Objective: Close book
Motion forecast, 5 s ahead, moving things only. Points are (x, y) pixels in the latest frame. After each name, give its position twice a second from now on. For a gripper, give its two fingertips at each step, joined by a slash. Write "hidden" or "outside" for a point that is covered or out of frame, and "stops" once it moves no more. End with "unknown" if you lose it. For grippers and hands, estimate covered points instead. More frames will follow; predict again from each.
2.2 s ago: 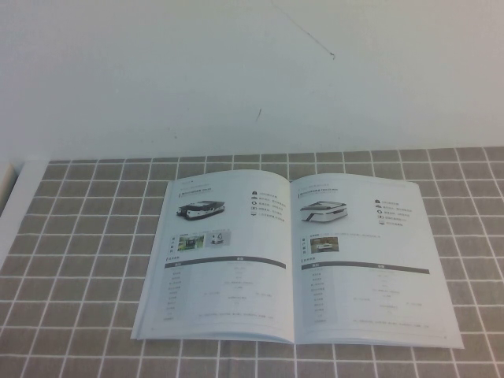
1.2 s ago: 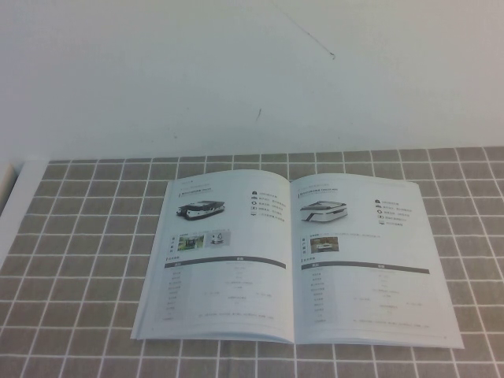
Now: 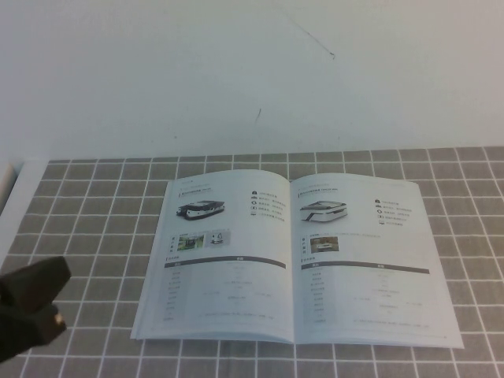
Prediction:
white product catalog book: (295, 258) (292, 256) (290, 255) (293, 255) (295, 254) (296, 252) (296, 247) (296, 253) (301, 249) (324, 241) (356, 243)
left gripper: (65, 263)/(68, 275) (115, 252)/(116, 264) (155, 241)/(153, 254) (163, 237)/(155, 250) (178, 238)/(164, 248) (183, 223)/(168, 235) (187, 193)/(171, 206) (179, 223)/(147, 235) (202, 209)/(175, 227) (245, 177)/(221, 199) (283, 151)/(263, 176)
right gripper: outside outside (331, 272)/(337, 283) (333, 275)/(341, 285) (335, 276)/(343, 286) (335, 276)/(343, 286) (335, 276)/(343, 286) (335, 276)/(343, 286) (335, 276)/(343, 286) (343, 254)/(353, 268) (400, 170)/(419, 197)

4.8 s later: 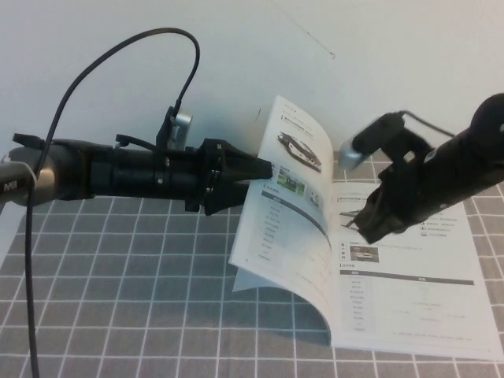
white product catalog book: (350, 242) (365, 245) (407, 250) (416, 269) stops
left gripper: (272, 169)/(251, 193) (299, 124)/(281, 150) (410, 155)/(387, 175) (417, 243)/(403, 254) (323, 173)/(318, 183) (252, 94)/(245, 106) outside outside outside outside outside
right gripper: (355, 221)/(369, 240) (466, 92)/(495, 132) outside outside (446, 268)/(454, 279) (418, 287)/(425, 297) (389, 215)/(396, 232) outside outside outside outside

